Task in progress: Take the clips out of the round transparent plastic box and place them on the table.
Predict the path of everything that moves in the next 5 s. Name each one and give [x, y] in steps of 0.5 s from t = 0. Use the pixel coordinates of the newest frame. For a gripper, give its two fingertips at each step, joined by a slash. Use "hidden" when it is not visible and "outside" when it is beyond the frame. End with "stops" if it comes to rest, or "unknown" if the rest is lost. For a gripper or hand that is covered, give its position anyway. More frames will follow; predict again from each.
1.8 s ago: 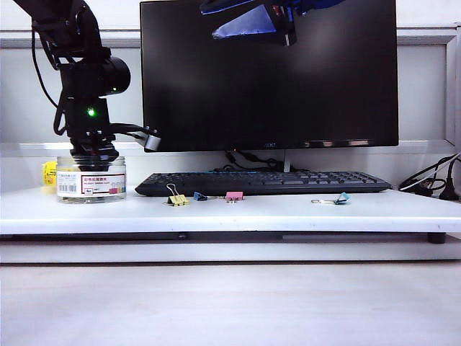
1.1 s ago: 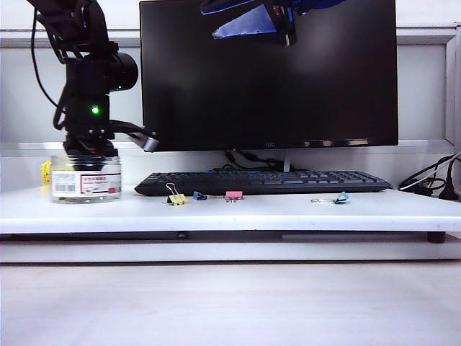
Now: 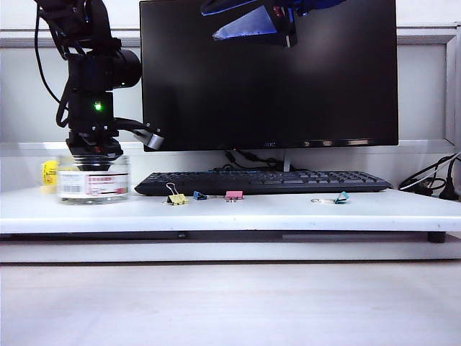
yellow binder clip: hidden hidden hidden hidden [88, 163] [115, 140] [158, 138] [190, 167] [203, 199] [197, 198] [197, 198]
robot's left gripper: [94, 189]/[98, 193] [100, 194]/[104, 199] [108, 203]/[109, 204] [102, 196]/[103, 197] [91, 167]/[92, 168] [123, 143]/[124, 143] [159, 139]/[160, 139] [203, 186]/[204, 186] [216, 201]/[228, 200] [169, 115]/[180, 118] [88, 128]/[99, 131]
robot's right gripper: [203, 13]/[213, 35] [203, 13]/[213, 35] [203, 14]/[213, 36] [203, 14]/[213, 36] [203, 14]/[214, 36] [207, 17]/[217, 39] [249, 20]/[259, 39] [255, 12]/[264, 31] [255, 13]/[264, 33] [255, 13]/[264, 33] [253, 6]/[262, 28]

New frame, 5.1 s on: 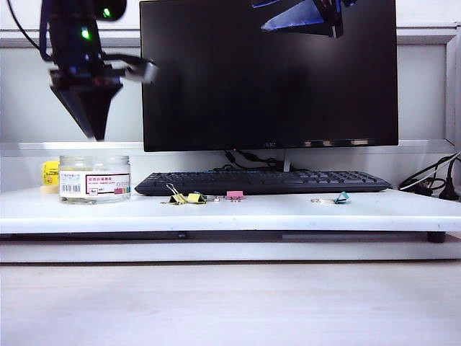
robot's left gripper: [92, 137]/[101, 140] [88, 155]/[94, 160] [87, 179]/[91, 185] [87, 181]/[90, 186] [93, 162]/[102, 164] [80, 165]/[91, 166] [81, 184]/[95, 183] [76, 174]/[91, 173] [76, 189]/[91, 188] [76, 200]/[91, 200] [74, 205]/[77, 206]
robot's right gripper: [253, 6]/[261, 28] [253, 6]/[261, 27] [253, 4]/[261, 26] [252, 3]/[260, 25] [252, 3]/[260, 25] [252, 2]/[260, 25] outside/[258, 22] outside/[245, 17] outside/[243, 16] [235, 8]/[244, 31] [234, 11]/[242, 33]

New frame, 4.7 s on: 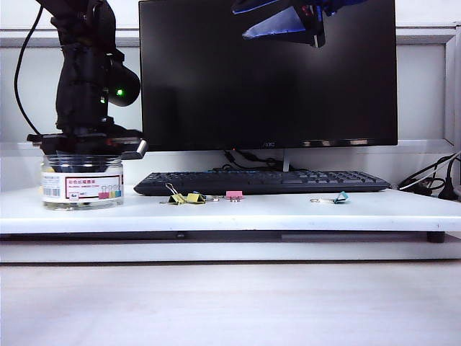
round transparent plastic box: [83, 182] [96, 181] [99, 180] [100, 180] [100, 180] [99, 180] [93, 181] [85, 182] [86, 182] [99, 180] [103, 180]
robot's left gripper: [72, 205]/[86, 206] [86, 201]/[88, 201] [94, 175]/[96, 175] [91, 176]/[113, 175] [88, 177]/[112, 176] [82, 182]/[103, 181] [78, 184]/[99, 184] [76, 205]/[91, 205] [79, 211]/[82, 211] [95, 197]/[98, 198] [99, 172]/[102, 172]
robot's right gripper: [234, 12]/[243, 34] [234, 12]/[243, 34] [232, 22]/[241, 43] [231, 19]/[240, 40] [231, 19]/[240, 40] [225, 19]/[237, 47] [209, 31]/[224, 67] stops

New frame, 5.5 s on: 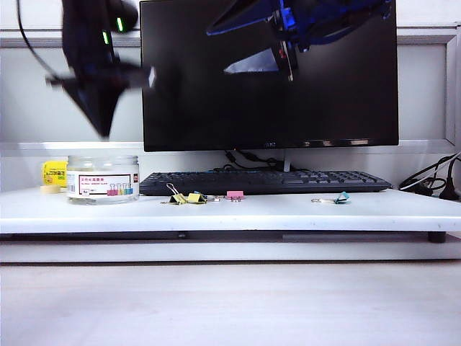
round transparent plastic box: [103, 180] [103, 180] [103, 180] [103, 180] [103, 180] [103, 180] [103, 180] [97, 180] [85, 181] [81, 182] [70, 183]
robot's left gripper: [103, 144]/[105, 143] [89, 90]/[91, 90] [65, 84]/[67, 84] [70, 139]/[72, 138] [94, 132]/[97, 131] [123, 126]/[126, 126] [97, 170]/[100, 170] [85, 180]/[87, 181] [76, 196]/[83, 199] [63, 179]/[72, 181] [57, 187]/[70, 189]
robot's right gripper: [208, 32]/[224, 68] [207, 32]/[222, 70] [205, 23]/[219, 63] [190, 12]/[203, 56] [189, 15]/[203, 59] [193, 35]/[210, 72] [193, 41]/[210, 78] [193, 40]/[209, 79] [194, 44]/[211, 84] [194, 45]/[211, 84] [193, 41]/[209, 82]

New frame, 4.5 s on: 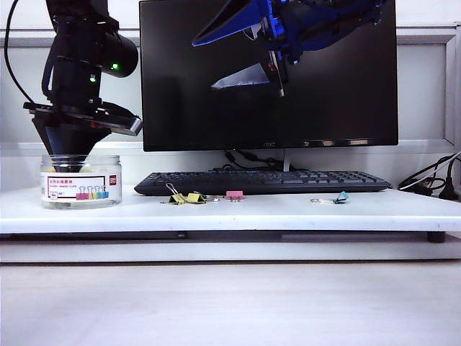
round transparent plastic box: [81, 182] [69, 183] [66, 183] [67, 183] [75, 182] [80, 182] [80, 182] [80, 182] [80, 182] [81, 182] [92, 181]
robot's left gripper: [62, 179]/[72, 182] [54, 190]/[69, 193] [45, 199]/[61, 204] [51, 201]/[55, 202] [67, 198]/[69, 199] [82, 189]/[84, 190] [94, 170]/[96, 170] [92, 178]/[102, 179] [87, 180]/[101, 180] [89, 180]/[104, 179] [93, 179]/[107, 177]
robot's right gripper: [194, 45]/[211, 85] [193, 41]/[209, 82] [192, 40]/[209, 81] [192, 40]/[209, 81] [192, 40]/[209, 81] [192, 40]/[209, 81] [192, 39]/[209, 81] [192, 39]/[209, 81] [191, 35]/[208, 78] [191, 32]/[207, 75] [191, 31]/[206, 75]

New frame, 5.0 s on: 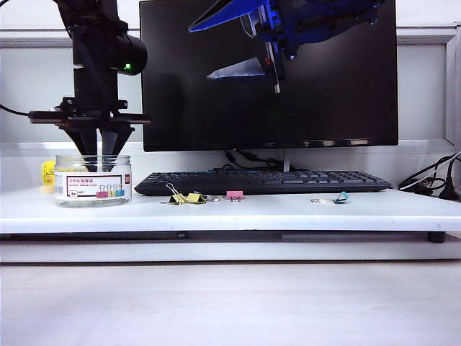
round transparent plastic box: [93, 181] [97, 181] [104, 180] [101, 180] stops
yellow binder clip: hidden hidden hidden hidden hidden [104, 146] [115, 104] [179, 109] [204, 164] [226, 196] [222, 197]
robot's left gripper: [92, 179]/[106, 178] [98, 195]/[111, 193] [91, 197]/[118, 193] [87, 198]/[108, 196] [87, 196]/[100, 195] [93, 143]/[107, 142] [109, 106]/[122, 103] [182, 102]/[194, 98] [204, 160]/[216, 158] [226, 198]/[238, 196] [219, 198]/[233, 196]
robot's right gripper: [191, 31]/[206, 75] [191, 30]/[206, 74] [191, 30]/[206, 74] [190, 26]/[204, 72] [190, 26]/[204, 71] [194, 27]/[208, 72] [237, 29]/[249, 69] [283, 26]/[292, 65] [297, 44]/[308, 81] stops

